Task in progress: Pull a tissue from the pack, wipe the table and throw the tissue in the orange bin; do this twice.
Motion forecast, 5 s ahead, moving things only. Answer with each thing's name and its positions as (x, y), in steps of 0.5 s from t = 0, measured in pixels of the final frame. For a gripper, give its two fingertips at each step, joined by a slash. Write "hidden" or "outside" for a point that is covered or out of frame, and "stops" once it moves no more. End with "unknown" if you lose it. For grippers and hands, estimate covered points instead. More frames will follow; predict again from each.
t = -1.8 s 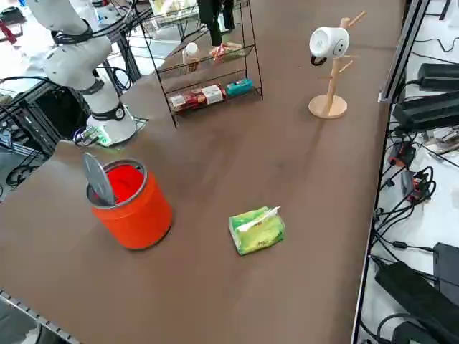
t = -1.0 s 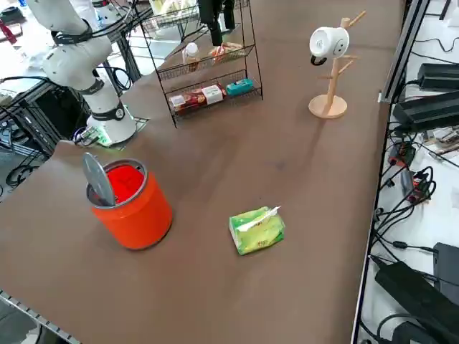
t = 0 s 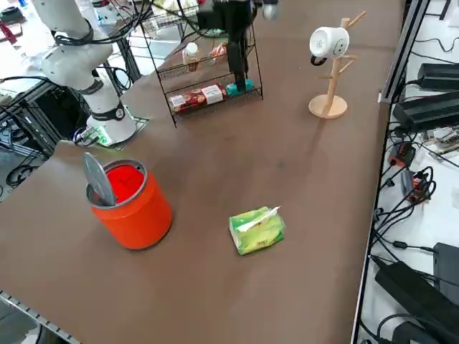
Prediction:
white tissue: (257, 219) (257, 219) (257, 219) (257, 219) (257, 219) (257, 219) (257, 219) (257, 219) (257, 218) (257, 210) (255, 196)
gripper: (242, 93)/(245, 74) (259, 142)/(253, 121) (265, 169)/(253, 147) (272, 194)/(256, 172) (275, 209)/(260, 188) (275, 225)/(260, 206) (271, 228)/(258, 212) (266, 226)/(255, 212) (260, 221)/(257, 217) (257, 212)/(256, 212) (254, 182)/(253, 181)

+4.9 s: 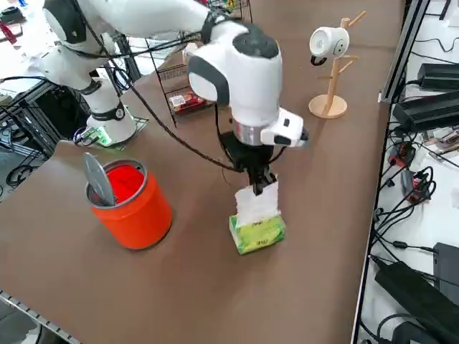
white tissue: (257, 205) (247, 171) (243, 146) (244, 131) (244, 117) (241, 114) (236, 115) (232, 115) (225, 123) (226, 126) (227, 130)
gripper: (256, 191)/(256, 190) (244, 152)/(244, 152) (241, 116)/(241, 115) (244, 107)/(244, 106) (248, 99)/(248, 99) (244, 98)/(244, 98) (241, 102)/(241, 102) (234, 108)/(234, 108) (226, 117)/(226, 117) (230, 126)/(231, 126) (232, 131)/(232, 131)

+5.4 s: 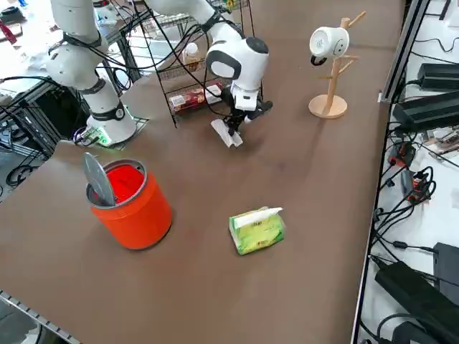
gripper: (232, 134)/(232, 134) (233, 135)/(233, 134) (233, 134)/(234, 134) (234, 133)/(234, 133) (228, 131)/(228, 131) (224, 130)/(224, 130) (226, 132)/(226, 132) (229, 134)/(229, 134) (228, 140)/(228, 140) (225, 143)/(225, 143) (223, 143)/(223, 143)

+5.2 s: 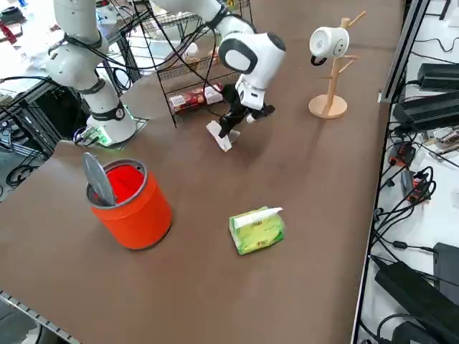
white tissue: (222, 135) (224, 129) (226, 122) (227, 115) (197, 119) (166, 122) (138, 128) (121, 140) (116, 152) (123, 164) hidden
gripper: (223, 136)/(223, 136) (227, 124)/(227, 124) (228, 115)/(229, 115) (222, 101)/(222, 101) (198, 94)/(198, 94) (158, 99)/(159, 99) (121, 105)/(121, 104) (100, 117)/(100, 117) (102, 134)/(103, 134) (111, 149)/(112, 149) (110, 158)/(119, 152)

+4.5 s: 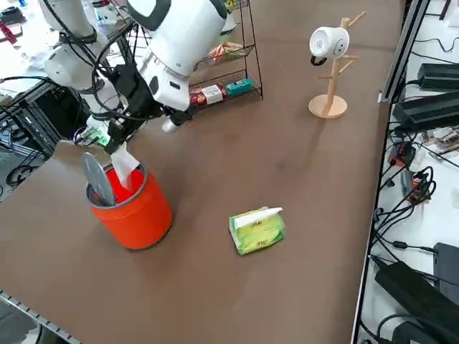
gripper: (111, 149)/(112, 149) (110, 158)/(119, 152) (107, 157)/(127, 143) (142, 151)/(160, 134) (198, 168)/(202, 147) (243, 190)/(234, 172) (265, 203)/(252, 187) (272, 214)/(258, 200) (266, 225)/(252, 211) (263, 225)/(251, 212) (257, 221)/(253, 217)

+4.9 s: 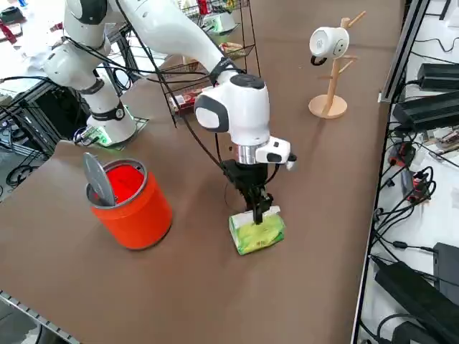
white tissue: (255, 216) (256, 198) (256, 180) (251, 161) (241, 141) (231, 122) (232, 122) (233, 123) (232, 127) (232, 130) (231, 133)
gripper: (258, 222)/(252, 216) (256, 212)/(256, 212) (255, 179)/(255, 179) (253, 131)/(253, 131) (241, 107)/(241, 106) (233, 108)/(233, 107) (234, 108)/(234, 108) (233, 113)/(233, 113) (233, 121)/(233, 121) (232, 126)/(232, 126) (230, 132)/(230, 132)

